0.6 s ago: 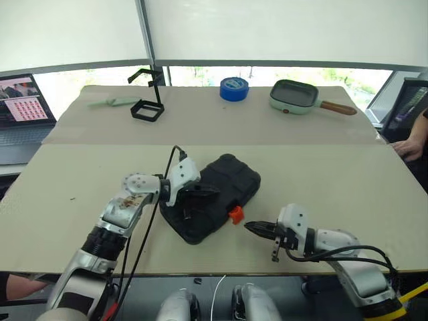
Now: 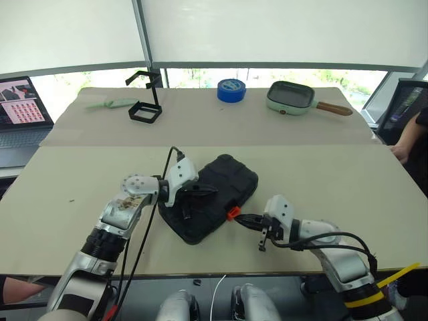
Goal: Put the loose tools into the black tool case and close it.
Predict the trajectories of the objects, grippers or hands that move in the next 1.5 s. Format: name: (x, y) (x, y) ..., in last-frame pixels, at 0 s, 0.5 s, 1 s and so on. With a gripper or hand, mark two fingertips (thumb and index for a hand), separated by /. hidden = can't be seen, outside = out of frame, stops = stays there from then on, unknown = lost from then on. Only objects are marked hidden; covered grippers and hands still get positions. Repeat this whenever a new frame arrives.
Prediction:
left gripper: (218, 190)/(217, 192) (219, 189)/(218, 191) (217, 189)/(217, 191) (201, 185)/(203, 195)
right gripper: (235, 217)/(234, 219) (235, 216)/(235, 218) (238, 205)/(238, 207) (260, 195)/(257, 201)
human hand: (388, 148)/(395, 162) (387, 144)/(393, 156) (388, 142)/(395, 154) (383, 139)/(392, 151)

